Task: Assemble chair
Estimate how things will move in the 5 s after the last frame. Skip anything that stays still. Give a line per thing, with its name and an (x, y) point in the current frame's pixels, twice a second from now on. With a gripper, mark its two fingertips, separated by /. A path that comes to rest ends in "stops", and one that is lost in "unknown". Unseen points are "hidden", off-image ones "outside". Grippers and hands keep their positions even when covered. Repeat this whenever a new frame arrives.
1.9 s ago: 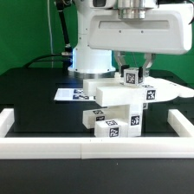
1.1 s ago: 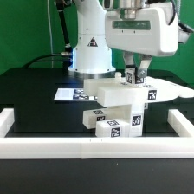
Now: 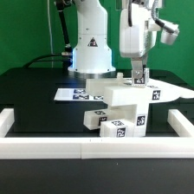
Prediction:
white cube nut with tags: (140, 78) (144, 77) (146, 78) (145, 79) (145, 79) (144, 79) (142, 79) (142, 79) (143, 79) (144, 79) (145, 79)
gripper: (140, 74)/(138, 76) (144, 74)/(140, 77) (149, 74)/(144, 77) (145, 73)/(145, 79) (139, 74)/(156, 79) (131, 75)/(158, 79) (131, 76)/(154, 78) (136, 76)/(149, 78) (138, 76)/(148, 78) (141, 76)/(146, 79) (144, 76)/(145, 79)

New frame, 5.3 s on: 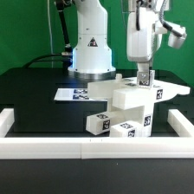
white cube nut with tags: (146, 79) (145, 80) (145, 80) (145, 79) (145, 79) (145, 79) (145, 80) (146, 80) (147, 80) (149, 81) (153, 80)
gripper: (146, 76)/(145, 79) (149, 75)/(144, 80) (143, 72)/(152, 79) (134, 74)/(159, 80) (131, 76)/(159, 81) (138, 77)/(151, 79) (140, 77)/(149, 80) (142, 77)/(147, 80) (145, 77)/(146, 80) (149, 77)/(146, 80) (154, 77)/(150, 81)

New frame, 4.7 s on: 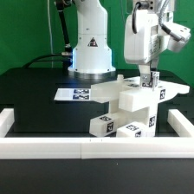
white cube nut with tags: (150, 81) (155, 80) (155, 80) (155, 80) (155, 80) (154, 80) (153, 80) (154, 80) (156, 81) (156, 81) (158, 81)
white chair assembly: (136, 106) (138, 107) (138, 107) (138, 107) (138, 107) (138, 107) (138, 107) (138, 107) (139, 107) (139, 107) (141, 107)
gripper: (151, 77)/(147, 81) (156, 77)/(152, 81) (152, 75)/(151, 83) (144, 75)/(161, 82) (140, 76)/(168, 82) (140, 77)/(166, 81) (146, 78)/(159, 80) (148, 78)/(158, 81) (150, 78)/(156, 81) (153, 77)/(154, 81) (157, 78)/(155, 81)

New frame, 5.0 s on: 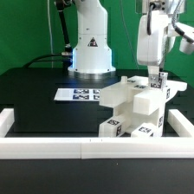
white cube nut with tags: (158, 81) (158, 81) (158, 81) (158, 81) (158, 81) (157, 81) (153, 81) (154, 80) (155, 81) stops
white chair assembly: (141, 107) (141, 107) (141, 107) (141, 107) (141, 107) (140, 107) (139, 107) (139, 107) (139, 107) (142, 106) (145, 106)
gripper: (157, 78)/(155, 81) (154, 74)/(158, 83) (146, 74)/(167, 83) (141, 76)/(171, 82) (139, 77)/(173, 81) (142, 78)/(167, 80) (147, 78)/(162, 80) (148, 77)/(161, 80) (150, 77)/(159, 81) (153, 77)/(158, 81) (155, 76)/(158, 82)

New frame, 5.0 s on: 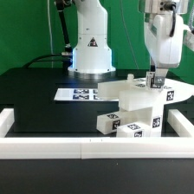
white chair assembly: (145, 106) (145, 106) (145, 106) (145, 106) (145, 106) (146, 106) (147, 106) (149, 105) (152, 105) (155, 104) (154, 104)
gripper: (155, 76)/(158, 82) (151, 74)/(168, 83) (145, 75)/(173, 83) (142, 77)/(176, 82) (140, 78)/(175, 81) (147, 79)/(162, 80) (147, 79)/(162, 80) (148, 78)/(162, 81) (152, 77)/(161, 81) (156, 77)/(160, 81) (155, 76)/(161, 83)

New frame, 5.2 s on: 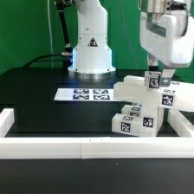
white cube nut with tags: (154, 81) (154, 81) (154, 81) (154, 81) (154, 81) (153, 81) (153, 80) (152, 80) (149, 81) stops
gripper: (153, 75)/(163, 84) (146, 75)/(170, 83) (140, 77)/(172, 83) (138, 77)/(173, 82) (144, 79)/(165, 80) (147, 79)/(162, 80) (148, 78)/(162, 81) (142, 76)/(165, 82) (144, 65)/(173, 70) (144, 60)/(173, 65) (143, 54)/(175, 53)

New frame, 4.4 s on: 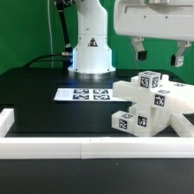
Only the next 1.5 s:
gripper: (144, 60)/(173, 65) (146, 53)/(178, 54) (140, 55)/(171, 55) (144, 54)/(174, 52)

